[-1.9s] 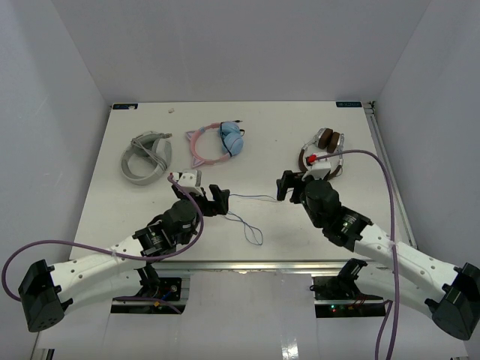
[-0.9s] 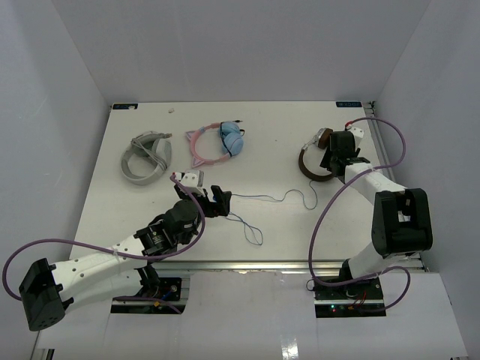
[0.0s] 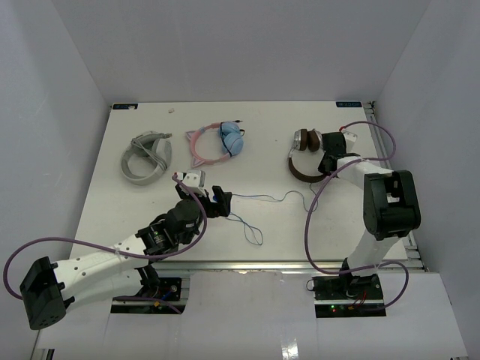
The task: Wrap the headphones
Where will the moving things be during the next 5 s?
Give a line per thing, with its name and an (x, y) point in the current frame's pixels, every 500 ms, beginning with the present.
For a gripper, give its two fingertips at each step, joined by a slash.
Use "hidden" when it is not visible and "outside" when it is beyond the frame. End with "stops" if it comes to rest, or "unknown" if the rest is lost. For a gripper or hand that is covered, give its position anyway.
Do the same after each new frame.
brown and silver headphones: (309, 155) (306, 137) (293, 140) (277, 162) (270, 170) (264, 172) (258, 178) (234, 165) (231, 160) (249, 172) (251, 174)
thin blue cable: (261, 209) (264, 202) (263, 199) (258, 203) (255, 205) (254, 205) (253, 206) (249, 206) (242, 208) (240, 211) (240, 212)
robot's left gripper: (207, 190)/(231, 193) (208, 191)/(232, 194) (221, 188)/(242, 196) (265, 163)/(282, 180) (278, 177)/(288, 198) (275, 188)/(283, 206) (280, 208)/(280, 208) (269, 179)/(270, 179) (249, 163)/(249, 164) (266, 173)/(266, 173) (263, 178)/(263, 178)
robot's right gripper: (328, 171)/(329, 171) (326, 147)/(326, 147) (316, 156)/(316, 156) (294, 175)/(295, 175) (290, 179)/(291, 179) (288, 179)/(288, 179) (285, 179)/(287, 178) (291, 152)/(314, 153) (274, 176)/(291, 162) (261, 183)/(273, 160) (252, 182)/(265, 159)

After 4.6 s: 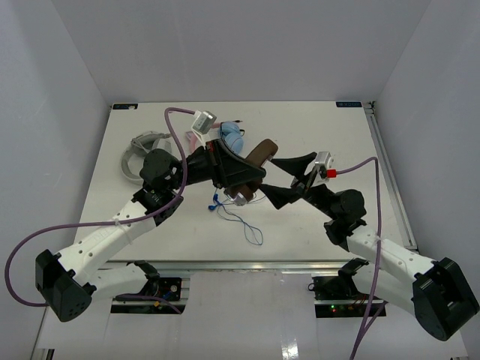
brown and silver headphones: (251, 173) (251, 175) (251, 177) (257, 184) (251, 183) (250, 183) (253, 185) (252, 184) (251, 185) (251, 186) (254, 188)
robot's left gripper: (265, 172)/(265, 173) (263, 178)/(263, 178) (262, 179)/(262, 179) (263, 177)/(257, 187) (223, 144)/(245, 147) (205, 155)/(229, 159) (218, 172)/(239, 179) (222, 171)/(237, 177) (222, 167)/(236, 172) (225, 167)/(232, 171) (227, 173)/(227, 173)
robot's right gripper: (258, 183)/(271, 160) (251, 181)/(264, 159) (246, 174)/(255, 162) (256, 171)/(263, 164) (253, 170)/(261, 166) (266, 188)/(274, 185) (270, 191)/(279, 188) (270, 189)/(279, 186) (268, 191)/(277, 189) stops

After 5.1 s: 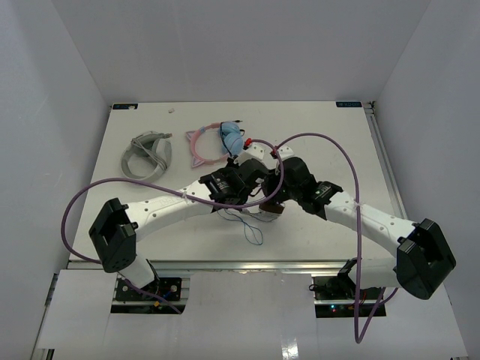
brown and silver headphones: (255, 188) (242, 176) (230, 170) (227, 165) (228, 162) (227, 154) (228, 152) (231, 151) (228, 152) (225, 159) (229, 186)
thin blue cable: (245, 216) (244, 210) (245, 207) (245, 206) (249, 208) (247, 205) (250, 205) (250, 206) (249, 206) (248, 208) (249, 215)
robot's left gripper: (227, 173)/(227, 173) (210, 167)/(210, 167) (190, 162)/(190, 162) (185, 159)/(185, 159) (189, 155)/(189, 155) (189, 147)/(189, 147) (190, 145)/(190, 145) (194, 145)/(194, 145) (191, 146)/(191, 146) (191, 151)/(191, 151) (201, 165)/(201, 165)
robot's right gripper: (264, 192)/(277, 188) (264, 172)/(287, 164) (266, 179)/(286, 164) (261, 192)/(279, 171) (258, 199)/(269, 179) (255, 202)/(261, 186) (253, 201)/(260, 185) (250, 200)/(254, 190) (250, 196)/(250, 196) (251, 201)/(251, 201) (252, 199)/(252, 199)

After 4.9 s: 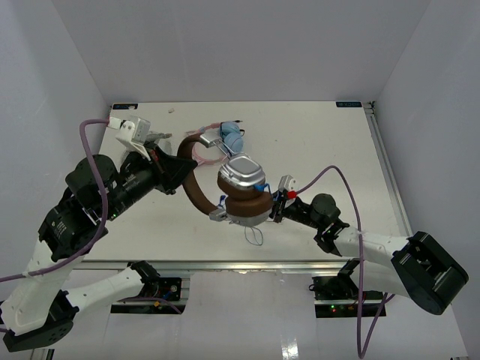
brown and silver headphones: (228, 182) (234, 207) (220, 175) (213, 162) (209, 160) (201, 166) (228, 215) (238, 232) (231, 219) (221, 194) (214, 165)
thin blue cable: (248, 214) (251, 220) (247, 214) (245, 211) (245, 209) (245, 212) (247, 214) (248, 212) (247, 207) (244, 204) (241, 202)
robot's left gripper: (198, 161)/(198, 161) (208, 175)/(208, 175) (183, 157)/(183, 157) (174, 153)/(174, 153) (170, 154)/(170, 154) (163, 157)/(163, 157) (219, 199)/(219, 199) (219, 203)/(219, 203) (204, 201)/(204, 201) (187, 191)/(187, 191) (177, 167)/(177, 167)
robot's right gripper: (251, 200)/(251, 200) (254, 199)/(254, 199) (250, 211)/(251, 205) (249, 217)/(250, 210) (249, 215)/(250, 210) (250, 210)/(250, 210) (245, 192)/(245, 192) (242, 163)/(242, 163) (250, 152)/(250, 152) (249, 164)/(249, 164) (238, 190)/(238, 190)

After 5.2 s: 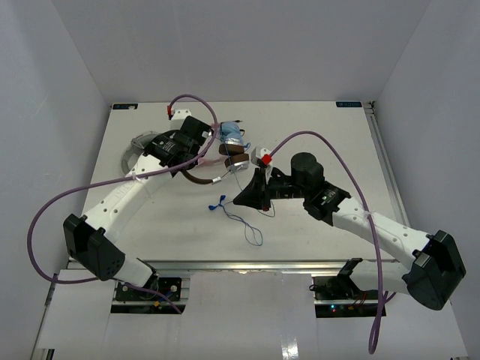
brown and silver headphones: (214, 156) (213, 144) (218, 148) (226, 161) (232, 176) (238, 191) (238, 204) (234, 200) (222, 185) (219, 163) (219, 156)
thin blue cable: (241, 200) (242, 199) (243, 198) (244, 199) (244, 204) (244, 208) (250, 206) (254, 203) (251, 205) (245, 202) (242, 200)
robot's left gripper: (179, 160)/(179, 160) (176, 152)/(176, 152) (178, 153)/(178, 153) (199, 165)/(199, 165) (214, 178)/(214, 178) (217, 187)/(217, 187) (217, 197)/(217, 197) (204, 191)/(204, 191) (187, 177)/(187, 177) (183, 163)/(183, 163) (187, 162)/(187, 162)
robot's right gripper: (233, 201)/(233, 201) (232, 196)/(232, 196) (243, 194)/(243, 194) (249, 187)/(249, 187) (251, 181)/(251, 181) (253, 169)/(253, 169) (267, 149)/(267, 149) (264, 135)/(264, 135) (256, 161)/(256, 161) (244, 190)/(244, 190) (230, 203)/(230, 203)

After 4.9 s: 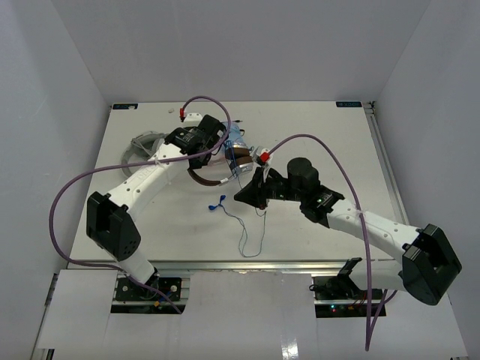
brown and silver headphones: (220, 159) (218, 148) (227, 160) (237, 172) (242, 188) (242, 202) (243, 206) (233, 192) (217, 174) (209, 165) (208, 161)
thin blue cable: (242, 201) (241, 196) (243, 196) (249, 200) (253, 199) (251, 202) (255, 191) (246, 183) (235, 177) (230, 169) (227, 169)
robot's left gripper: (186, 164)/(186, 164) (185, 156)/(185, 156) (191, 163)/(191, 163) (205, 181)/(205, 181) (215, 191)/(215, 191) (220, 200)/(220, 200) (217, 203)/(217, 203) (198, 185)/(198, 185) (180, 171)/(180, 171) (172, 165)/(172, 165) (171, 163)/(171, 163)
robot's right gripper: (234, 197)/(234, 197) (235, 205)/(235, 205) (248, 193)/(248, 193) (259, 171)/(259, 171) (269, 159)/(269, 159) (276, 157)/(277, 157) (279, 132)/(279, 132) (264, 143)/(264, 143) (253, 168)/(253, 168) (237, 188)/(237, 188) (231, 205)/(231, 204)

